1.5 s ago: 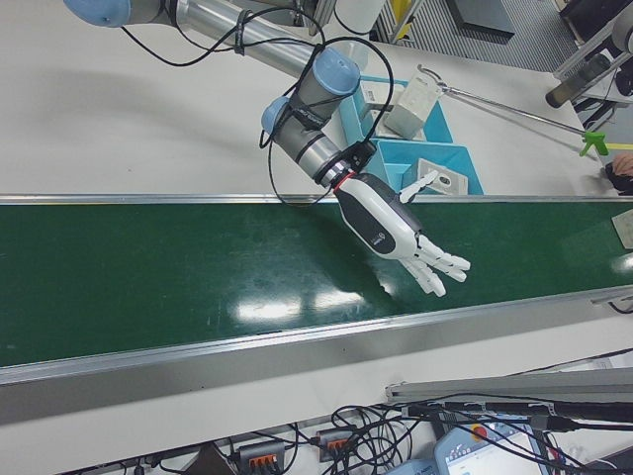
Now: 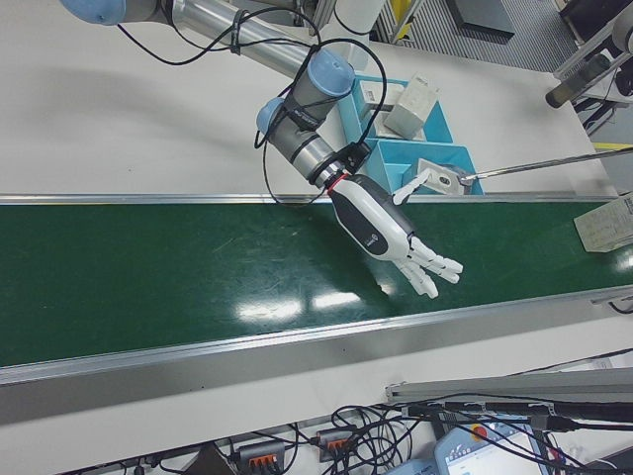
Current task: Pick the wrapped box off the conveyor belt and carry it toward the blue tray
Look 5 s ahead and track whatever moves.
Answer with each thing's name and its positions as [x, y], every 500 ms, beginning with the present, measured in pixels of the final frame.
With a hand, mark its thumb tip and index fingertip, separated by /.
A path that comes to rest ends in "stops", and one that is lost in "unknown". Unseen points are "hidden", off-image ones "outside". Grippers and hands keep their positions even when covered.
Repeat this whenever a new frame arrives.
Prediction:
large wrapped white box: [610, 224] [602, 223] [593, 222] [585, 222] [577, 223] [560, 223] [542, 224] [524, 224] [507, 224] [488, 225] [470, 225]
small white carton: [435, 181] [438, 138] [441, 94] [444, 80] [448, 80] [438, 89] [428, 97] stops
small white carton: [412, 107] [409, 103] [405, 99] [409, 97] [416, 96] [432, 101] [449, 108] [461, 119] [474, 129] [485, 134] [495, 126]
reacher tool with green handle: [556, 163] [559, 132] [562, 100] [561, 78] [559, 60] [546, 80] [536, 104] [553, 117] [571, 130] [582, 139] [584, 132]
white five-fingered robot hand: [430, 170]/[462, 267] [432, 172]/[462, 267] [434, 174]/[463, 267] [439, 177]/[467, 262] [447, 182]/[473, 253] [442, 170]/[465, 255] [435, 159]/[455, 259] [431, 162]/[450, 262] [428, 164]/[445, 265] [425, 168]/[441, 268] [422, 172]/[439, 269]
human hand: outside outside outside outside [629, 116]/[628, 127] [623, 123]/[617, 134] [617, 131]/[606, 141] outside outside outside [630, 148]/[629, 157]

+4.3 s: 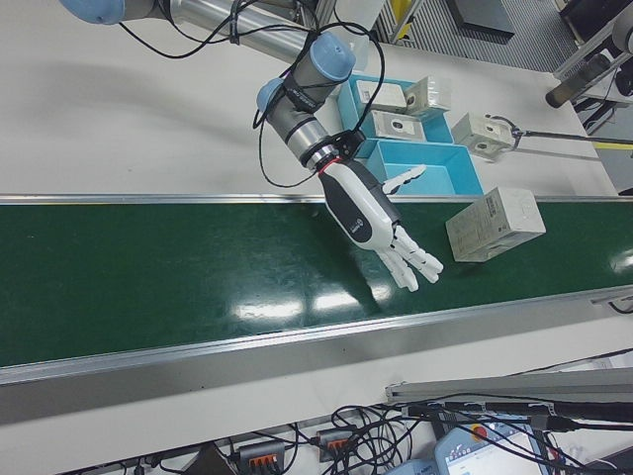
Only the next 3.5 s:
large wrapped white box: [496, 225] [475, 225] [463, 225] [450, 220] [437, 215] [429, 206] [464, 171] [500, 136]
small white carton: [482, 136] [491, 132] [501, 115] [480, 113] [453, 114] [428, 116] stops
reacher tool with green handle: [582, 139] [584, 138] [584, 121] [579, 114] [573, 108] [566, 104] [545, 108] [524, 112]
white five-fingered robot hand: [425, 166]/[442, 267] [423, 171]/[440, 268] [421, 174]/[437, 271] [417, 176]/[434, 261] [412, 178]/[432, 250] [412, 176]/[433, 236] [453, 137]/[467, 202] [494, 98]/[502, 167]
human hand: outside [631, 151]/[631, 160] [628, 143]/[627, 152] [625, 141]/[621, 149] [622, 140]/[614, 148] [618, 141]/[607, 148] [597, 154]/[592, 163] [575, 168]/[577, 179]

